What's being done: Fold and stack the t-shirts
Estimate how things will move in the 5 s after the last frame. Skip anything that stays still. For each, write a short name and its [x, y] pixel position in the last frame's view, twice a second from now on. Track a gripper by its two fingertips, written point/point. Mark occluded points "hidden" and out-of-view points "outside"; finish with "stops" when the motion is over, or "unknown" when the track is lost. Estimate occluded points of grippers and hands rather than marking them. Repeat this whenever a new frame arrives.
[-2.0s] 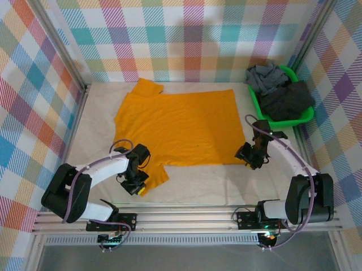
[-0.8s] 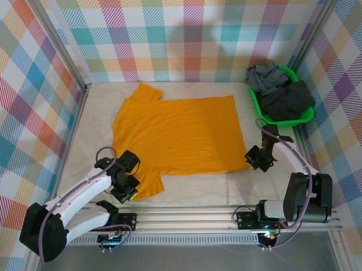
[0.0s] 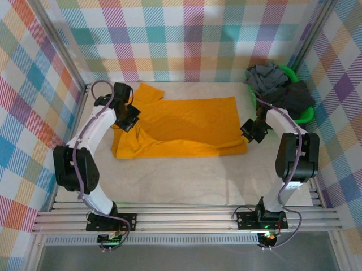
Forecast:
orange t-shirt: [176, 125] [176, 124] [176, 124] [176, 124] [176, 124] [176, 128] [176, 139] [176, 146] [176, 146] [177, 145] [178, 144]
robot's left gripper: [135, 123]/[135, 123] [134, 114]/[134, 113] [133, 114]/[133, 114] [121, 127]/[128, 119] [115, 157]/[119, 149] [115, 151]/[115, 150] [109, 162]/[109, 162] [105, 182]/[112, 173] [135, 170]/[141, 161] [144, 163]/[144, 162] [151, 151]/[151, 151]
robot's right gripper: [244, 139]/[244, 139] [242, 132]/[242, 132] [241, 130]/[241, 130] [240, 125]/[249, 132] [237, 147]/[246, 154] [242, 150]/[242, 150] [248, 156]/[248, 156] [245, 168]/[251, 173] [212, 142]/[219, 147] [209, 141]/[215, 145] [209, 140]/[215, 145]

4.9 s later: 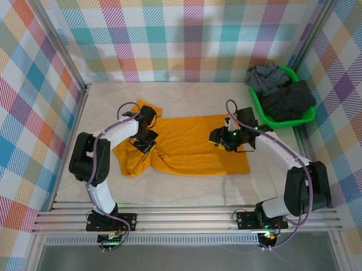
robot's left gripper: [151, 149]/[152, 149] [136, 166]/[145, 158] [116, 180]/[122, 171] [105, 179]/[113, 170] [130, 170]/[136, 161] [141, 166]/[143, 162] [147, 153]/[148, 152] [158, 145]/[159, 145] [154, 141]/[162, 139] [132, 109]/[136, 105] [135, 98]/[139, 94]
robot's right gripper: [209, 140]/[215, 144] [209, 141]/[215, 145] [209, 146]/[215, 151] [209, 147]/[216, 152] [204, 143]/[210, 147] [204, 143]/[210, 147] [205, 143]/[210, 147] [205, 144]/[211, 148] [207, 143]/[213, 147] [221, 118]/[226, 120] [221, 115]/[227, 117]

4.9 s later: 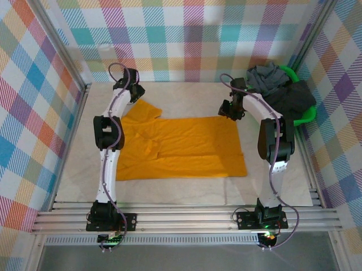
orange t-shirt: [174, 146] [174, 146] [174, 146] [174, 146] [174, 146] [175, 147] [176, 150] [177, 153] [175, 158] stops
robot's left gripper: [135, 96]/[139, 93] [135, 101]/[140, 97] [137, 101]/[137, 101] [141, 101]/[141, 101] [142, 100]/[142, 100] [141, 100]/[141, 100] [133, 112]/[134, 112] [118, 140]/[118, 139] [115, 164]/[115, 163] stops
robot's right gripper: [221, 115]/[227, 117] [220, 112]/[226, 115] [222, 112]/[229, 115] [230, 114]/[236, 116] [232, 115]/[236, 117] [232, 116]/[233, 116] [233, 113]/[233, 113] [239, 129]/[239, 129] [241, 144]/[241, 144] [240, 145]/[245, 147] [236, 144]/[239, 146]

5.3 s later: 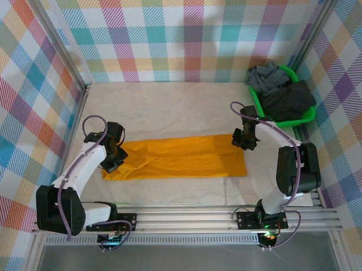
robot's left gripper: [117, 165]/[117, 165] [119, 168]/[119, 168] [120, 185]/[125, 182] [132, 162]/[140, 156] [138, 158]/[146, 154] [143, 162]/[150, 159] [153, 166]/[157, 164] [157, 173]/[163, 171] [123, 180]/[130, 175] [125, 178]/[130, 173] [126, 171]/[126, 171]
robot's right gripper: [236, 145]/[238, 146] [236, 145]/[238, 146] [235, 143]/[238, 144] [222, 140]/[228, 143] [212, 140]/[218, 143] [212, 140]/[217, 143] [211, 140]/[217, 143] [211, 140]/[217, 143] [202, 146]/[208, 148] stops

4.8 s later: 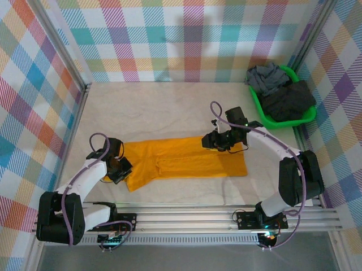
orange t-shirt: [174, 159] [175, 158] [175, 158] [175, 158] [177, 154] [187, 145] [189, 142] [189, 142] [189, 142] [190, 141] [190, 135]
robot's left gripper: [128, 174]/[128, 174] [123, 166]/[123, 166] [111, 163]/[116, 161] [124, 163]/[127, 161] [128, 157]/[130, 156] [162, 108]/[165, 105] [182, 96]/[187, 89] [160, 131]/[167, 126] [161, 190]/[170, 186] [171, 188]/[171, 188] [173, 165]/[173, 165]
robot's right gripper: [201, 146]/[206, 148] [201, 146]/[206, 148] [201, 146]/[207, 148] [211, 143]/[214, 144] [227, 143]/[229, 144] [216, 174]/[220, 175] [195, 172]/[202, 174] [212, 185]/[221, 188] [208, 193]/[216, 195] [210, 191]/[211, 192] [208, 171]/[208, 171]

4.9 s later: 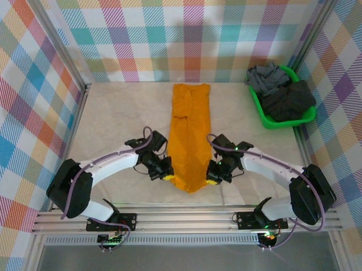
orange t-shirt: [190, 138] [190, 121] [189, 117] [190, 116] [190, 115] [189, 127] [186, 141] [186, 138] [184, 135] [184, 134] [163, 125]
robot's left gripper: [172, 177]/[172, 177] [174, 129]/[174, 129] [173, 118]/[178, 113] [160, 143]/[166, 136] [168, 143]/[169, 142] [171, 154]/[171, 154] [170, 163]/[170, 162] [164, 124]/[164, 124] [172, 137]/[178, 128] [200, 153]/[205, 140] [185, 138]/[186, 137]
robot's right gripper: [208, 181]/[209, 181] [205, 132]/[205, 132] [201, 116]/[207, 121] [208, 129]/[216, 135] [205, 146]/[209, 151] [209, 146]/[209, 146] [213, 156]/[213, 156] [201, 113]/[203, 115] [204, 113]/[211, 119] [216, 134]/[223, 141] [222, 132]/[228, 139]

